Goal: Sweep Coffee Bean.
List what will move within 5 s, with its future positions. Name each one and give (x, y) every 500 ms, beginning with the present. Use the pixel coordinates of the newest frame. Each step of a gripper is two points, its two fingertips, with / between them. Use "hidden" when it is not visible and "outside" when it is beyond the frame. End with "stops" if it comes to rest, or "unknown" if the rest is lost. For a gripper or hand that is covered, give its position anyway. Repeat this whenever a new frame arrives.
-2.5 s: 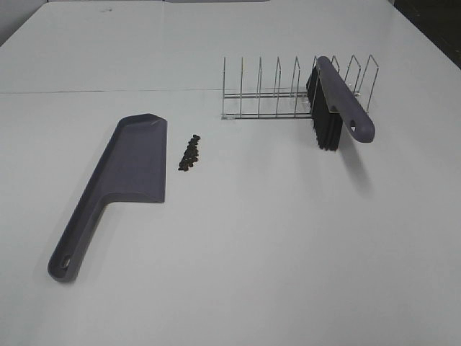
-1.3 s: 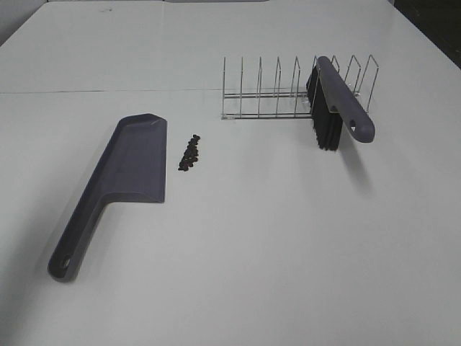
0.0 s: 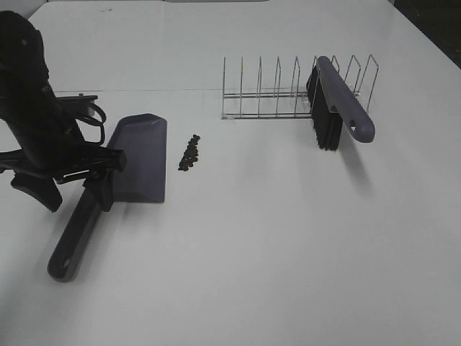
purple-grey dustpan: (118, 182) (118, 182) (117, 182) (111, 180) (107, 164) (104, 151) stops
left black gripper: (55, 211)/(107, 211) (61, 217)/(102, 217) (66, 221)/(98, 223) (65, 217)/(91, 220) (60, 202)/(88, 205) (57, 191)/(85, 193) stops

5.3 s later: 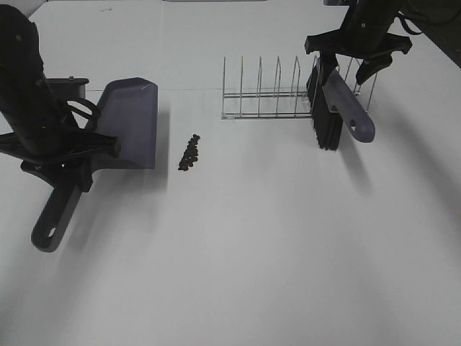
purple-grey dustpan: (106, 149) (107, 148) (107, 148) (107, 148) (107, 148) (106, 149) (107, 167) (111, 190) (117, 189) (124, 188) (125, 188)
purple-grey brush with black bristles: (336, 105) (336, 105) (338, 105) (340, 105) (350, 76) (360, 34) (329, 54) (304, 100) (269, 136) (235, 173) (235, 142)
pile of dark coffee beans: (189, 154) (189, 154) (189, 154) (189, 154) (189, 154) (189, 154) (189, 154) (189, 154) (189, 154) (189, 154) (168, 160)
left black gripper: (58, 189)/(86, 192) (60, 188)/(88, 191) (60, 187)/(88, 190) (60, 187)/(88, 190) (60, 187)/(88, 190) (59, 188)/(88, 191) (60, 206)/(88, 209) (63, 229)/(91, 232) (72, 228)/(99, 231) (82, 228)/(108, 231) (83, 228)/(109, 231)
right black gripper: (323, 84)/(359, 84) (320, 81)/(355, 81) (322, 88)/(353, 87) (324, 97)/(350, 96) (331, 72)/(357, 70) (335, 30)/(366, 28) (302, 50)/(333, 48) (277, 96)/(307, 94) (245, 133)/(270, 128) (213, 171)/(234, 162) (212, 140)/(235, 132)

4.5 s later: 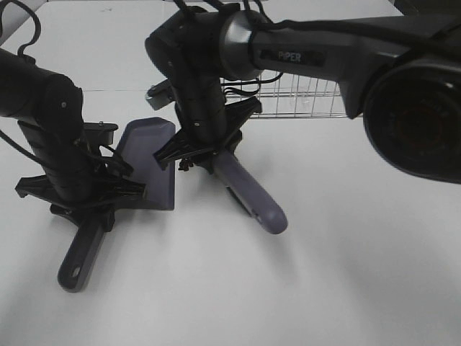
purple-grey brush with black bristles: (233, 175) (235, 139) (238, 103) (252, 77) (323, 81) (369, 97) (362, 123) (354, 124) (350, 116) (345, 110) (342, 107)
pile of dark coffee beans: (189, 154) (166, 160) (143, 167) (128, 172) stops
right black gripper: (211, 173)/(231, 164) (212, 138)/(235, 129) (214, 103)/(239, 95) (226, 75)/(253, 69) (298, 78)/(328, 73) (345, 93)/(375, 91) (340, 121)/(369, 118) (335, 121)/(362, 118) (331, 113)/(357, 110) (328, 106)/(352, 104) (325, 101)/(349, 100)

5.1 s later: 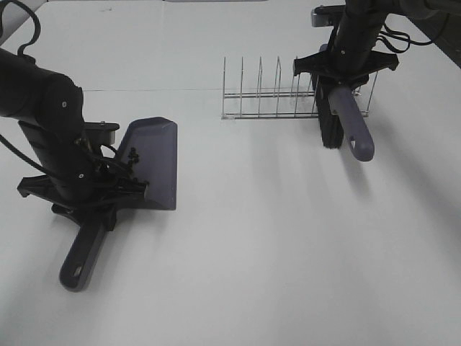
purple-grey dustpan: (126, 188) (126, 188) (128, 188) (134, 188) (145, 186) (157, 185) (164, 185) stops
pile of dark coffee beans: (128, 172) (128, 172) (129, 172) (132, 173) (142, 174) (152, 175) (158, 175) stops
left black gripper: (84, 228)/(110, 231) (84, 228)/(110, 231) (86, 229)/(113, 231) (90, 225)/(120, 227) (95, 213)/(133, 214) (100, 200)/(146, 200) (59, 148)/(100, 147) (0, 88)/(27, 87) outside outside outside
right black gripper: (325, 99)/(349, 99) (311, 89)/(355, 89) (308, 75)/(358, 71) (305, 64)/(360, 57) (303, 60)/(358, 51) (300, 55)/(356, 45) (320, 51)/(381, 39) (396, 109)/(436, 100) (458, 188)/(460, 184) outside outside

